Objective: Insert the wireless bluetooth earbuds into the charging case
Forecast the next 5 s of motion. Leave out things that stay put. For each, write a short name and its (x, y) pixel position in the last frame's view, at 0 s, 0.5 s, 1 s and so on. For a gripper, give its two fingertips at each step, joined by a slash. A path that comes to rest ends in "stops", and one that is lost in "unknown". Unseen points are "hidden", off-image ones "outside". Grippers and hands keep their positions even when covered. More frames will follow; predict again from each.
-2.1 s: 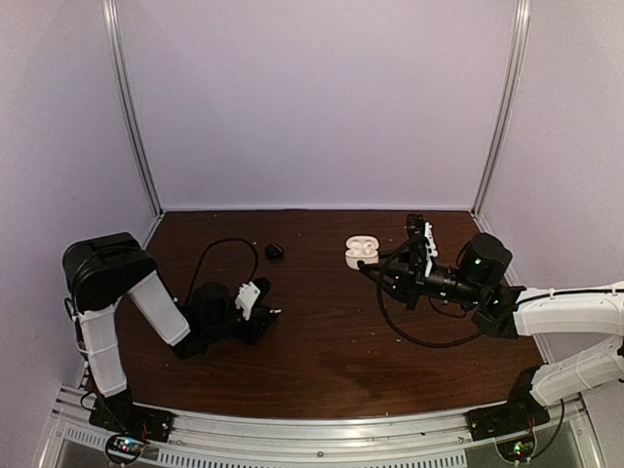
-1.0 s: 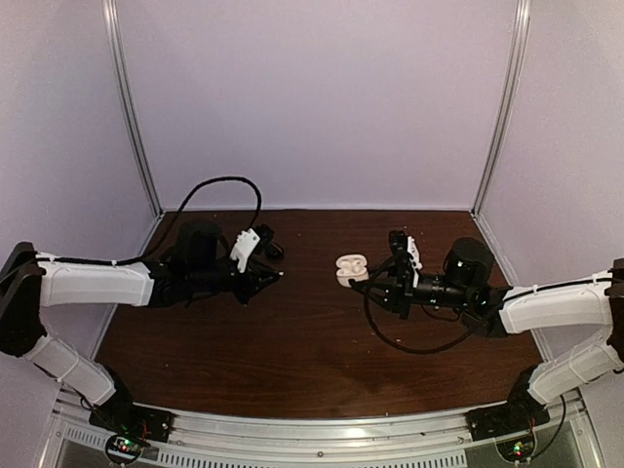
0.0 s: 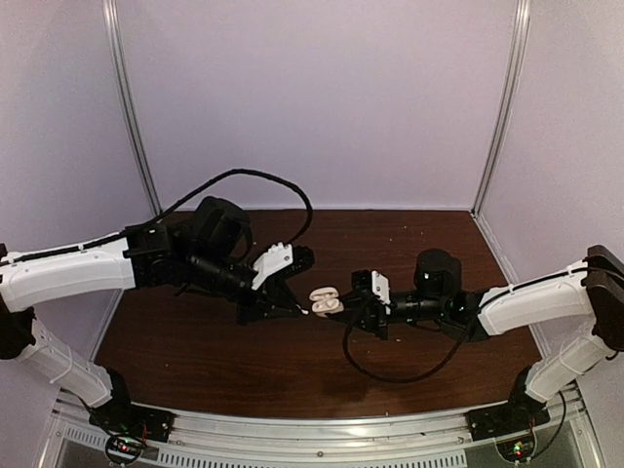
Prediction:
white earbud charging case: (327, 301) (320, 309) (317, 312) (315, 317) (312, 318) (309, 320) (309, 324) (308, 330) (307, 332) stops
robot's left gripper: (299, 308)/(299, 313) (301, 308)/(302, 314) (299, 313)/(300, 319) (297, 314)/(297, 320) (291, 306)/(292, 312) (293, 312)/(293, 319) (297, 320)/(296, 326) (292, 327)/(291, 334) (291, 330)/(290, 336) stops
robot's right gripper: (329, 317)/(330, 306) (323, 324)/(324, 314) (320, 327)/(320, 317) (320, 331)/(319, 322) (318, 331)/(317, 322) (316, 332)/(315, 324) (316, 336)/(315, 328) (316, 340)/(314, 332) (314, 343)/(312, 335) stops

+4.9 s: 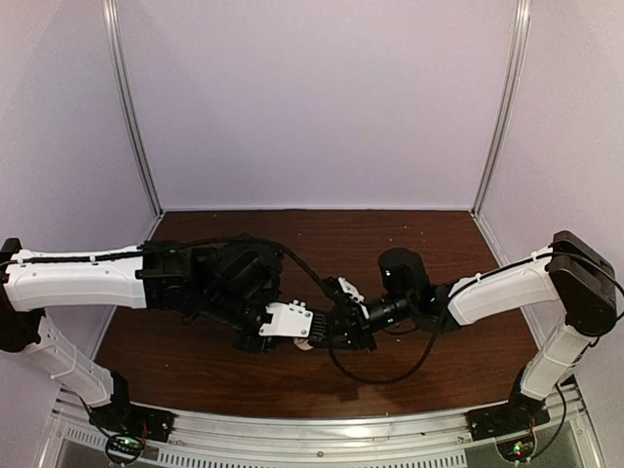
white earbud charging case: (306, 335) (306, 338) hidden hidden hidden (306, 325) (321, 294) (331, 275) (330, 280) stops
white wireless earbud: hidden hidden hidden hidden hidden (296, 329) (310, 298) (320, 278) (319, 284) hidden hidden
robot's left gripper: (292, 334)/(290, 340) (295, 339)/(293, 345) (297, 341)/(295, 349) (300, 338)/(295, 355) (298, 325)/(293, 346) (277, 279)/(280, 319) (279, 249)/(290, 281) (300, 255)/(304, 285) (310, 260)/(313, 287) (315, 261)/(318, 286) (320, 261)/(324, 283)
robot's right gripper: (314, 344)/(311, 336) (314, 347)/(312, 340) (314, 350)/(312, 343) (312, 347)/(310, 340) (312, 346)/(309, 338) (312, 336)/(310, 328) (331, 295)/(329, 285) (337, 291)/(335, 282) (335, 297)/(333, 287) stops

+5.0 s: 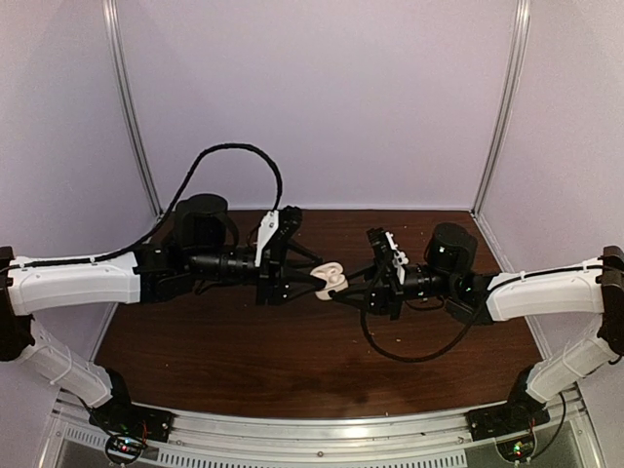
white earbud charging case: (330, 281) (329, 280) (329, 280) (329, 281) (328, 279) (328, 278) (327, 278) (322, 264) (321, 269) (318, 267) (276, 235)
robot's left gripper: (320, 261)/(324, 284) (309, 243)/(317, 286) (306, 240)/(317, 282) (306, 237)/(324, 273) (302, 240)/(313, 285) (321, 271)/(320, 310) (317, 262)/(322, 308) (313, 255)/(324, 297) (317, 260)/(324, 286) (314, 258)/(323, 283) (269, 234)/(281, 247)
robot's right gripper: (333, 297)/(331, 288) (333, 296)/(331, 287) (332, 296)/(331, 287) (332, 297)/(330, 287) (332, 295)/(330, 285) (332, 292)/(331, 283) (330, 284)/(329, 275) (323, 275)/(323, 271) (322, 281)/(322, 278) (328, 273)/(330, 261) (368, 227)/(382, 208)

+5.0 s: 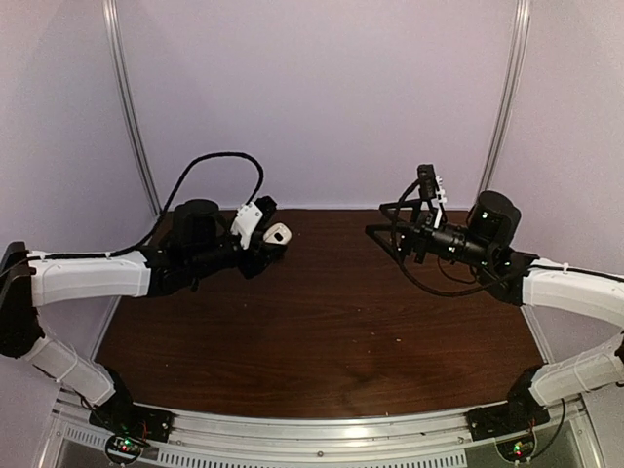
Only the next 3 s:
white earbud charging case: (277, 235) (259, 243) (262, 255) (263, 265) stops
robot's left gripper: (272, 234)/(285, 248) (251, 244)/(264, 250) (254, 262)/(267, 267) (256, 266)/(269, 270) (249, 253)/(270, 260) (215, 184)/(246, 195) (192, 230)/(223, 233)
robot's right gripper: (366, 228)/(380, 208) (376, 238)/(391, 222) (377, 243)/(391, 227) (376, 241)/(392, 232) (376, 235)/(394, 230) (382, 219)/(402, 217) (405, 225)/(430, 227)

